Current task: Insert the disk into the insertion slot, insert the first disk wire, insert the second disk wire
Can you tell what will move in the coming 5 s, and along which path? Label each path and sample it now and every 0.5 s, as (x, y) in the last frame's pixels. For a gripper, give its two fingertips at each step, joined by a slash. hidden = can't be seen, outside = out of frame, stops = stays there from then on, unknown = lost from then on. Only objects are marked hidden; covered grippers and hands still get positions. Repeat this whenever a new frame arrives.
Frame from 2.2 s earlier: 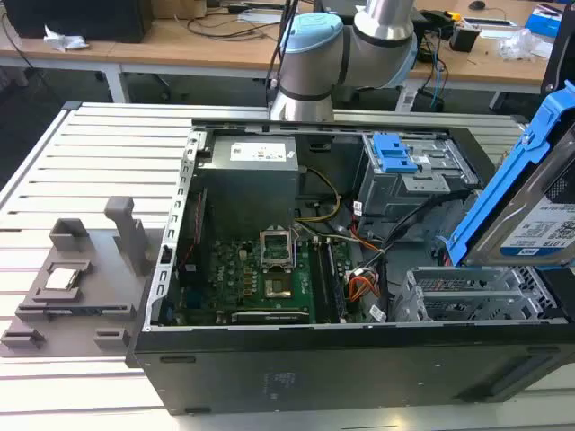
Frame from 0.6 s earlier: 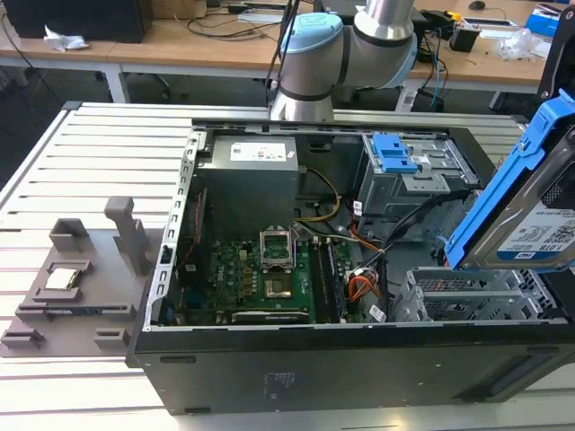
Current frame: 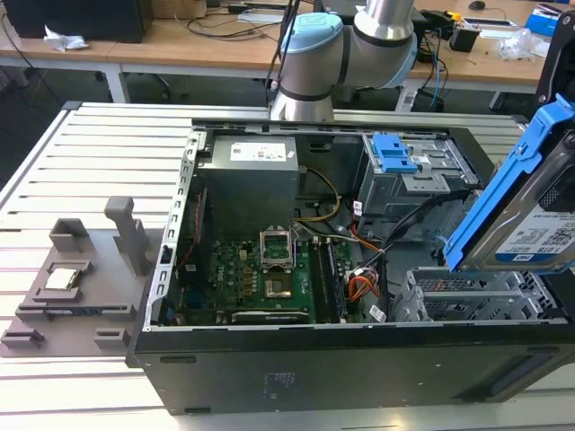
hard disk in blue caddy: (547, 196) (545, 200) (542, 204) (540, 208) (537, 212) (535, 216) (532, 220) (529, 225) (527, 229) (525, 232) (524, 234)
gripper: (537, 175)/(557, 200) (534, 180)/(554, 204) (531, 184)/(550, 209) (528, 187)/(548, 212) (525, 192)/(544, 216) (522, 196)/(541, 220) (520, 199)/(538, 223) (517, 203)/(534, 227) (514, 207)/(531, 232) (511, 211)/(528, 236) (509, 214)/(526, 238)

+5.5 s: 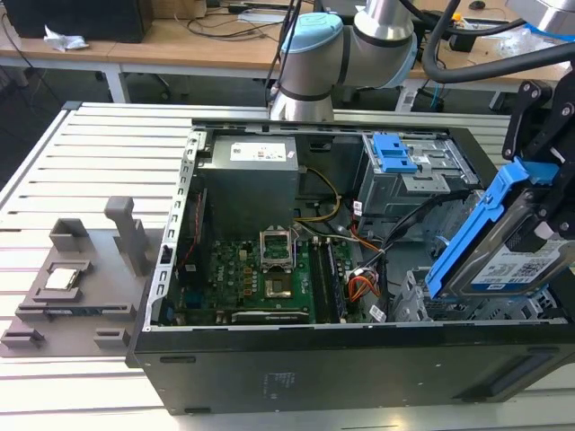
hard disk in blue caddy: (522, 237) (517, 235) (513, 232) (508, 228) (504, 231) (500, 236) (495, 242) (492, 247) (486, 256) (477, 267) (469, 278)
gripper: (507, 217)/(523, 241) (506, 219)/(522, 243) (498, 210)/(513, 233) (493, 208)/(507, 230) (489, 212)/(503, 234) (487, 215)/(500, 237) (484, 221)/(497, 243) (482, 225)/(494, 246) (479, 229)/(491, 251) (476, 233)/(488, 254) (474, 236)/(486, 257)

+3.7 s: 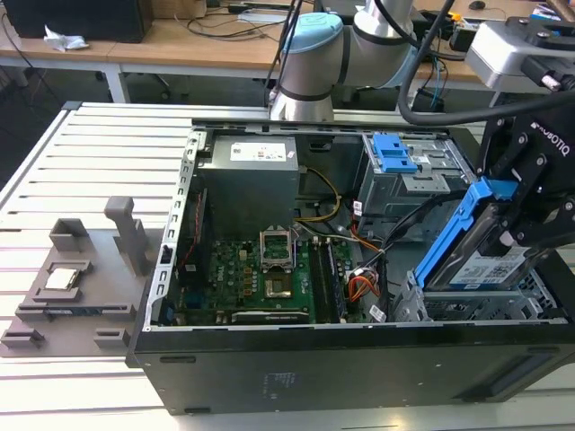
hard disk in blue caddy: (491, 249) (482, 260) (474, 272) (465, 283) (457, 294) (454, 299) stops
gripper: (481, 226)/(493, 248) (478, 231)/(490, 253) (475, 235)/(487, 256) (474, 236)/(486, 258) (473, 233)/(488, 260) (473, 234)/(488, 260) (478, 244)/(482, 250) (480, 247)/(480, 247) (480, 247)/(480, 247) (487, 245)/(487, 245) (485, 251)/(485, 251)

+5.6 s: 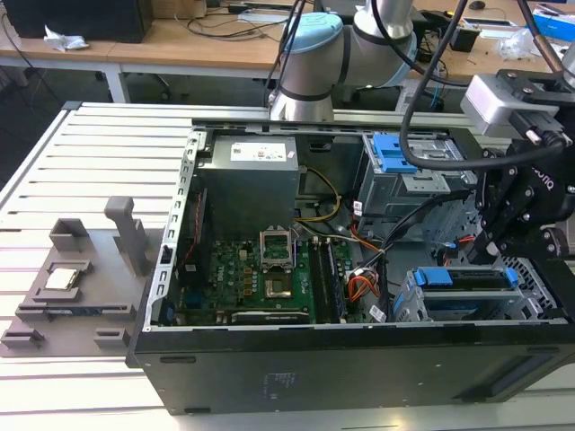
gripper: (482, 254)/(482, 255) (480, 257)/(480, 258) (478, 260)/(478, 261) (476, 265)/(476, 266) (488, 266)/(488, 266) (492, 266)/(493, 266) (492, 266)/(493, 266) (492, 266)/(493, 266) (488, 259)/(497, 274) (486, 254)/(498, 275) (482, 241)/(494, 260)

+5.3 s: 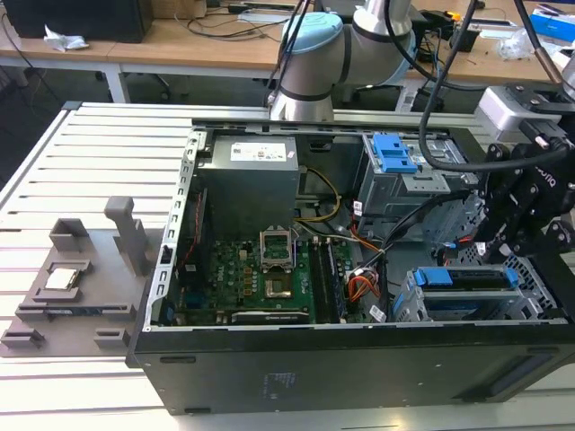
gripper: (485, 237)/(496, 256) (490, 227)/(502, 245) (493, 225)/(506, 243) (496, 226)/(511, 244) (504, 223)/(520, 240) (506, 226)/(522, 243) (507, 228)/(522, 244) (513, 234)/(517, 239) (514, 234)/(518, 239) (511, 232)/(516, 237) (502, 240)/(506, 244)

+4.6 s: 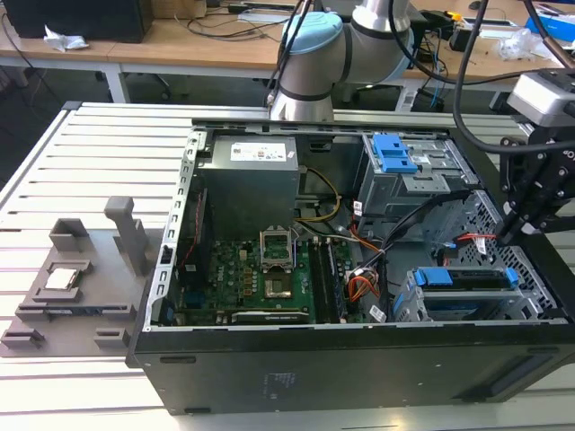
red and orange disk wire with black plug: (476, 238) (470, 246) (467, 251) (467, 255) stops
gripper: (509, 232)/(514, 237) (501, 243)/(505, 247) (497, 260)/(501, 265) (495, 261)/(499, 266) (493, 257)/(496, 263) (492, 260)/(495, 265) (490, 261)/(493, 266) (489, 266)/(492, 271) (489, 267)/(492, 272) (491, 259)/(497, 270) (506, 243)/(506, 243)

